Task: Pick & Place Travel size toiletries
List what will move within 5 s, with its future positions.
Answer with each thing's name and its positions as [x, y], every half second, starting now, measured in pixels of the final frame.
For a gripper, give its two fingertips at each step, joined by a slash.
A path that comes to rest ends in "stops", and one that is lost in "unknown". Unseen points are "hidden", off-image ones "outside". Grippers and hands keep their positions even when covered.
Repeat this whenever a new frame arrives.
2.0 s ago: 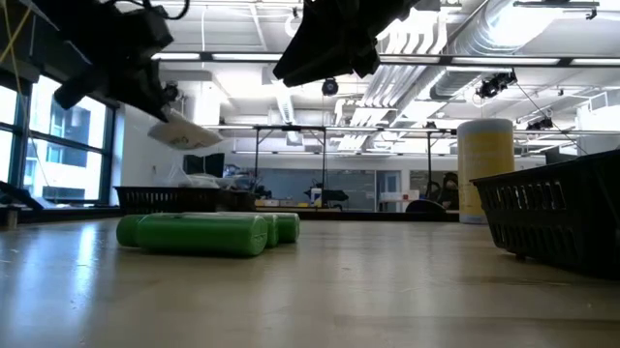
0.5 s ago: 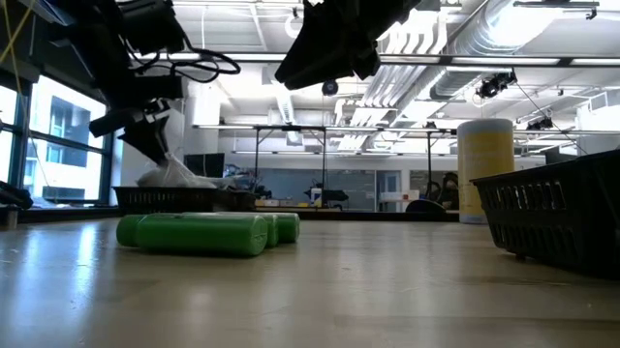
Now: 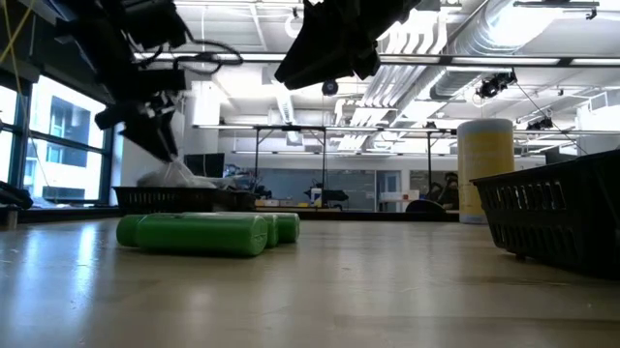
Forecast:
green travel bottle: [248, 228] [248, 228] [248, 228] [248, 228] [248, 228] [248, 228] [248, 228] [251, 228] [261, 228] [283, 228] [310, 228]
robot's left gripper: [172, 159]/[166, 164] [193, 124]/[187, 128] [181, 141]/[179, 142] [174, 125]/[174, 125] [154, 124]/[153, 124] [153, 152]/[153, 152] [187, 191]/[187, 191] [185, 220]/[185, 220] [199, 226]/[199, 226] [218, 221]/[218, 221] [243, 229]/[243, 229]
robot's right gripper: [279, 79]/[287, 86] [278, 78]/[286, 86] [278, 78]/[286, 86] [266, 61]/[274, 71] [259, 64]/[260, 65] [256, 72]/[256, 72] [285, 46]/[285, 46] [289, 38]/[289, 38] [289, 38]/[289, 38] [290, 40]/[290, 40] [294, 46]/[294, 46]

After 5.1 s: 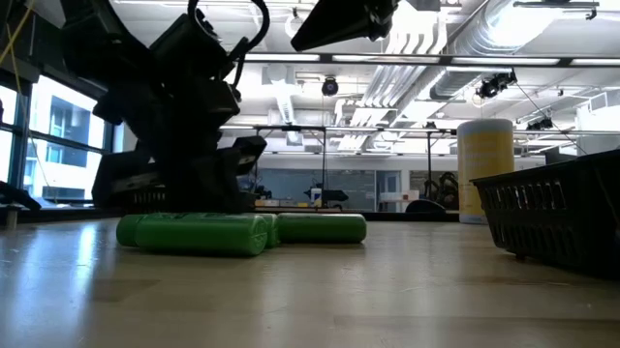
green travel bottle: [315, 228] [315, 228] [315, 228] [315, 228] [315, 228] [315, 228] [315, 228] [315, 228] [314, 228] [316, 220] [338, 175]
robot's left gripper: [244, 229]/[244, 229] [234, 217]/[234, 217] [215, 196]/[215, 196] [178, 180]/[178, 180] [174, 173]/[174, 173] [180, 139]/[179, 139] [171, 109]/[171, 109] [167, 115]/[167, 115] stops
robot's right gripper: [294, 47]/[295, 47] [293, 57]/[293, 57] [285, 53]/[285, 53] [259, 48]/[259, 48] [267, 104]/[267, 104] [285, 147]/[292, 154] [292, 198]/[298, 202] [288, 237]/[294, 235] [290, 239]/[294, 237] [289, 239]/[294, 237] [314, 180]/[317, 184]

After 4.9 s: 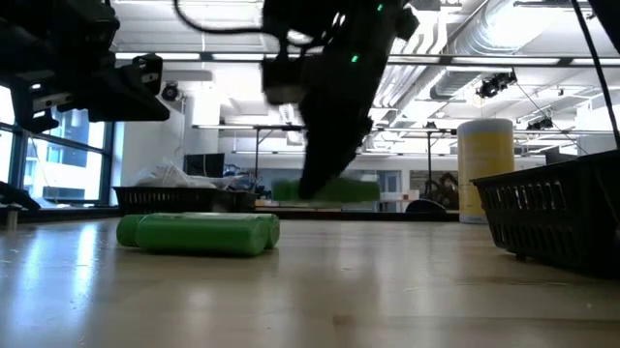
green travel bottle: [326, 191] [385, 108] [462, 59] [556, 45] hidden hidden hidden hidden hidden hidden hidden
robot's left gripper: [166, 116]/[166, 116] [166, 117]/[166, 117] [170, 114]/[170, 114] [189, 76]/[189, 76] [193, 76]/[193, 76] [194, 78]/[194, 78] [194, 78]/[194, 78] [193, 84]/[193, 84] [187, 100]/[187, 100] [165, 105]/[165, 105] [162, 139]/[162, 139]
robot's right gripper: [305, 201]/[308, 204] [353, 97]/[356, 114] [415, 64]/[418, 87] [567, 57]/[563, 86] outside outside outside outside/[485, 27] [320, 46]/[326, 60] [304, 77]/[310, 85] [306, 103]/[306, 103]

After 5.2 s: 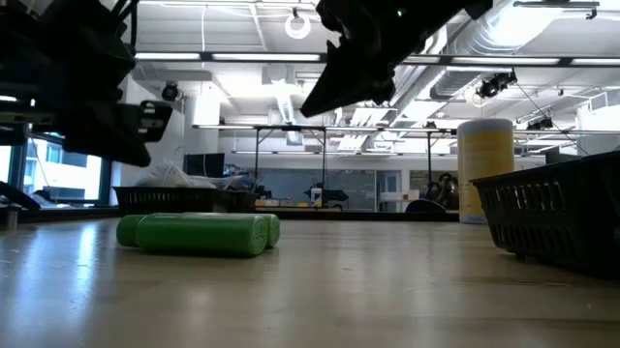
green travel bottle: [216, 230] [216, 230] [216, 230] [238, 230] [268, 231] stops
robot's left gripper: [150, 159]/[150, 159] [156, 189]/[156, 189] [149, 225]/[148, 225] [165, 220]/[165, 220] [197, 220]/[197, 220] [201, 214]/[201, 214] [185, 198]/[185, 198] [193, 177]/[193, 177] [183, 132]/[183, 132] [155, 93]/[155, 93] [140, 79]/[140, 79]
robot's right gripper: [303, 112]/[303, 112] [294, 106]/[294, 106] [293, 106]/[293, 106] [291, 102]/[291, 102] [294, 106]/[294, 106] [292, 106]/[292, 106] [273, 65]/[273, 65] [286, 100]/[286, 100] [289, 125]/[289, 125] [269, 142]/[269, 142] [288, 146]/[288, 146]

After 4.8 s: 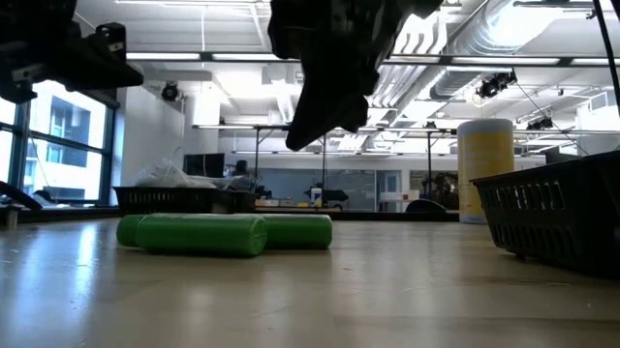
green travel bottle: [268, 231] [268, 231] [268, 231] [268, 231] [268, 231] [268, 231] [268, 230] [276, 222] [340, 142] [442, 57] [555, 17]
robot's right gripper: [290, 148]/[290, 148] [287, 144]/[289, 148] [282, 155]/[291, 170] [273, 204]/[283, 211] [281, 239]/[291, 237] [281, 239]/[291, 236] [282, 239]/[290, 236] [288, 238]/[294, 237] [338, 157]/[339, 171] [453, 42]/[439, 69] outside/[592, 73]

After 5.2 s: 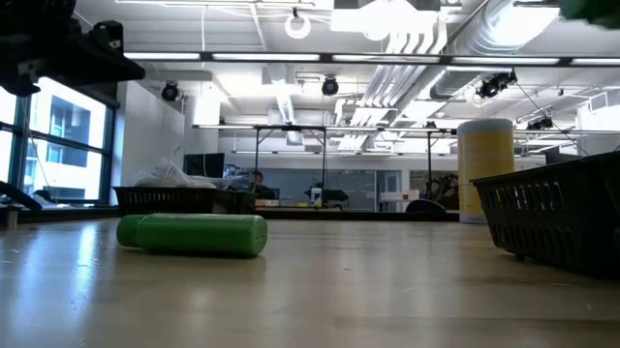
robot's left gripper: [143, 77]/[143, 77] [143, 78]/[143, 78] [143, 78]/[143, 78] [142, 82]/[142, 82] [141, 82]/[141, 82] [134, 97]/[134, 97] [134, 97]/[134, 97] [138, 89]/[138, 89] [154, 112]/[154, 112] [170, 123]/[170, 123] [178, 138]/[177, 138]
robot's right gripper: outside outside outside outside [367, 38]/[364, 70] [291, 88]/[303, 101] [287, 93]/[295, 102] [291, 99]/[292, 99] [330, 74]/[330, 74] [366, 87]/[366, 88] [373, 84]/[373, 85]

